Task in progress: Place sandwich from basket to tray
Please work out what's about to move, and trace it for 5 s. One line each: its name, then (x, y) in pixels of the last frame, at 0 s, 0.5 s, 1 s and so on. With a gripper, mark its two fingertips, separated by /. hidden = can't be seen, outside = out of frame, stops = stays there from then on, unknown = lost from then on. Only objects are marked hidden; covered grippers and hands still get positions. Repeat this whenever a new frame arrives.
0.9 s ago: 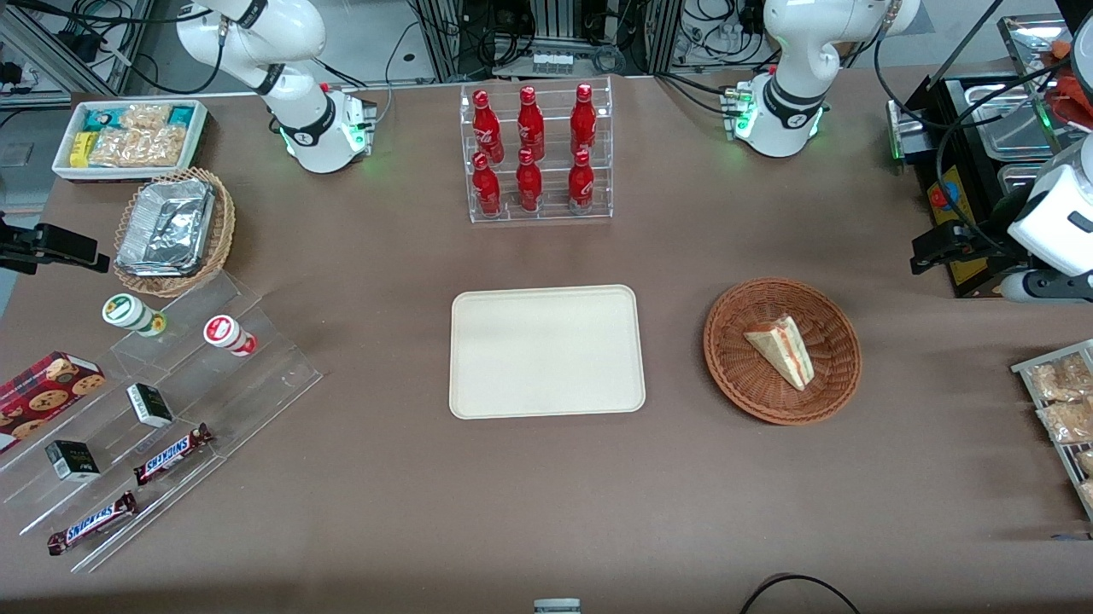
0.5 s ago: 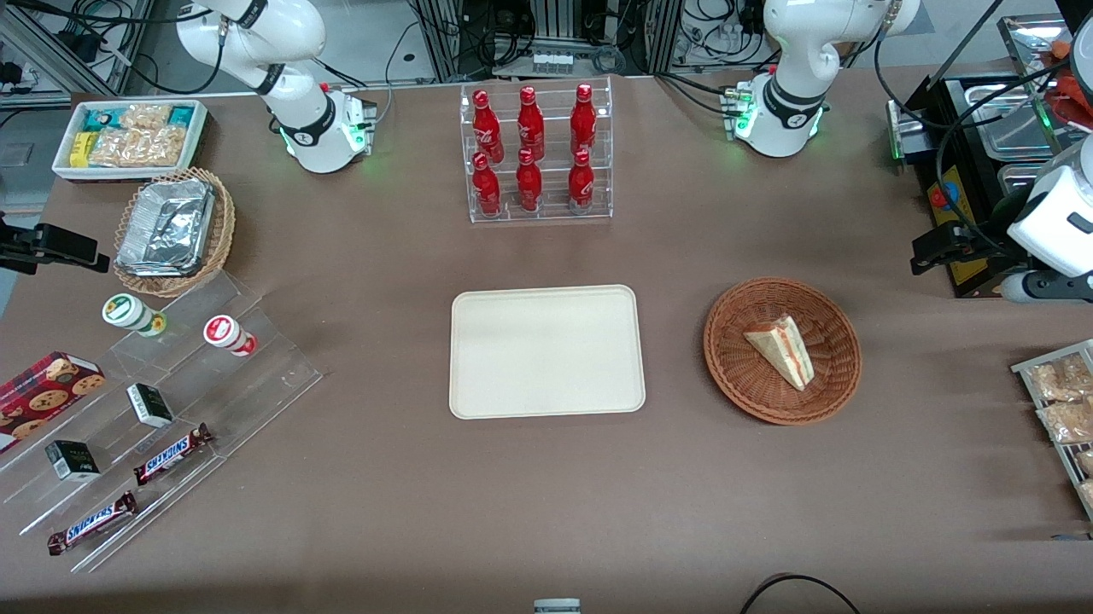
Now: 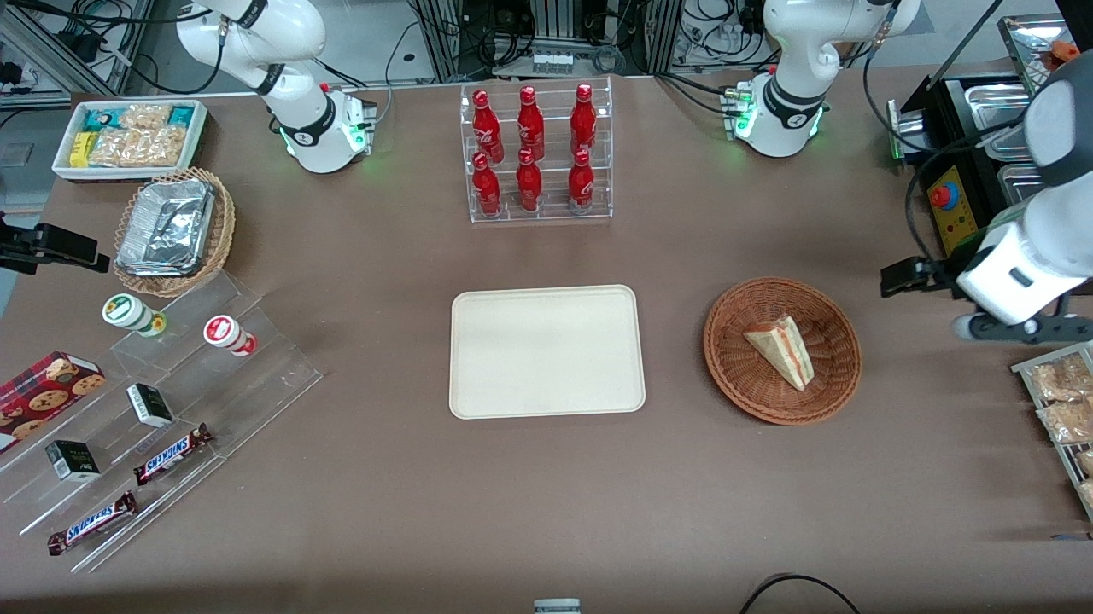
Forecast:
wedge sandwich: (781, 351) (781, 351) (781, 351) (781, 351) (781, 352) (782, 355) (779, 357) (726, 357) (674, 358) (621, 357) (567, 353)
gripper: (885, 290)/(951, 291) (847, 316)/(905, 317) (810, 334)/(862, 331) (788, 338)/(830, 317) (771, 349)/(801, 319) (765, 349)/(796, 320) (773, 348)/(786, 335) (787, 348)/(793, 342) (707, 333)/(716, 330) (599, 335)/(607, 333) (539, 330)/(547, 328)

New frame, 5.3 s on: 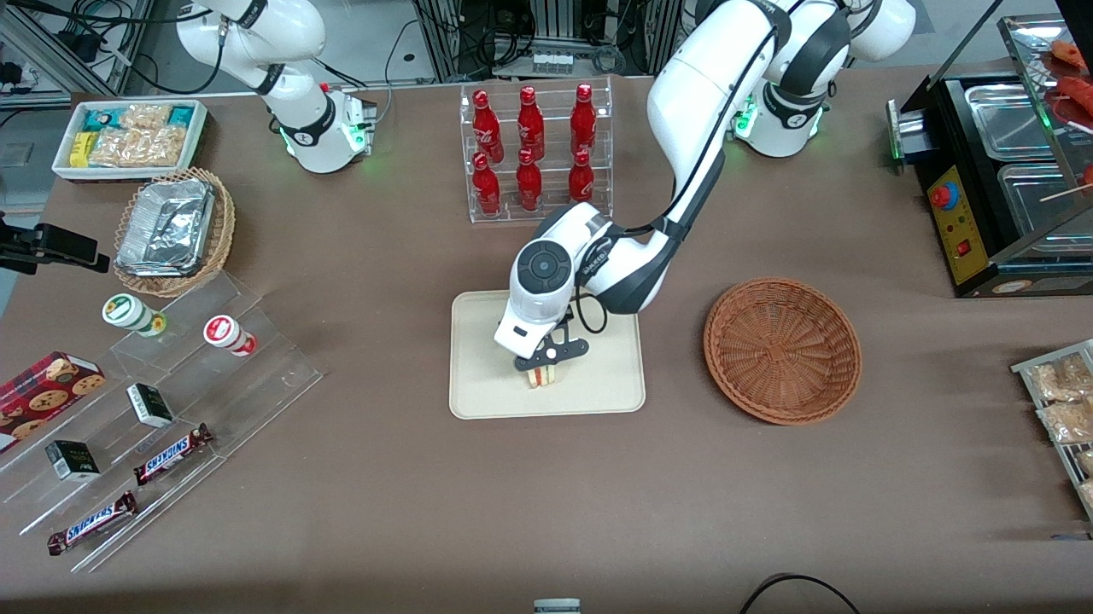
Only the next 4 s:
gripper: (531, 334)/(539, 331) (536, 338)/(544, 336) (540, 340)/(547, 337) (520, 348)/(555, 339) (522, 340)/(573, 326) (597, 361)/(649, 342) (717, 350)/(774, 338) (811, 326)/(871, 319) (864, 275)/(928, 270)

